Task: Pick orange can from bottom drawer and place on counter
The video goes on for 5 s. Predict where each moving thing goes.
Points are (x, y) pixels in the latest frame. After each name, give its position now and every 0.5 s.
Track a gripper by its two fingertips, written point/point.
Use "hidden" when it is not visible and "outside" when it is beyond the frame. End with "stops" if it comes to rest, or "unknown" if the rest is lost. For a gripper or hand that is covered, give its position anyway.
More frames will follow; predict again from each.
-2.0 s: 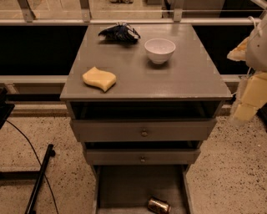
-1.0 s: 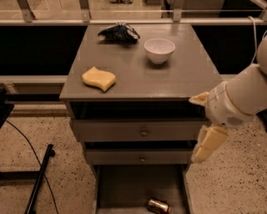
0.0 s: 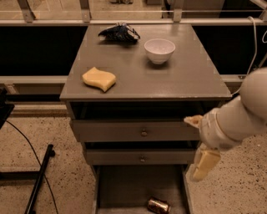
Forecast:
robot gripper: (184, 120)/(194, 179) (185, 136)/(193, 193) (177, 149)/(182, 204) (168, 161)/(171, 212) (167, 162)/(169, 211) (169, 164)/(171, 210) (176, 168)/(176, 211) (175, 172)/(175, 212) (171, 175)/(172, 212) (169, 180)/(169, 208) (166, 186)/(165, 204)

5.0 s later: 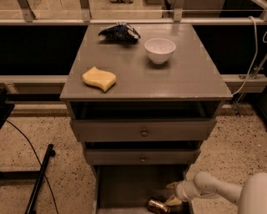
orange can: (159, 206) (159, 206) (159, 206) (159, 206) (159, 205) (159, 203) (160, 204) (160, 200) (161, 191) (166, 182) (176, 168)
robot gripper: (166, 186)/(165, 204) (164, 188)/(163, 207) (161, 190)/(161, 210) (162, 192)/(161, 212) (163, 194)/(163, 212) (166, 194)/(165, 212) (166, 195)/(164, 210) (166, 191)/(164, 207) (168, 183)/(167, 200) (174, 172)/(173, 191) (183, 157)/(184, 178)

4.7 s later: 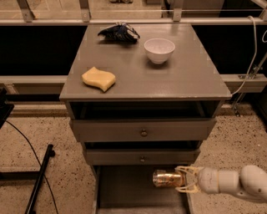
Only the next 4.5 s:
orange can: (168, 178) (179, 163) (190, 148) (200, 132) (205, 117) (201, 103) (194, 92) (186, 84) (183, 80) (181, 78)
robot gripper: (176, 168)/(176, 189) (187, 152)/(188, 173) (198, 136)/(201, 158) (207, 119)/(211, 143) (212, 103)/(218, 127) (208, 89)/(210, 114) (201, 78)/(202, 103) (194, 71)/(194, 94) (191, 69)/(190, 91) (189, 68)/(187, 89)

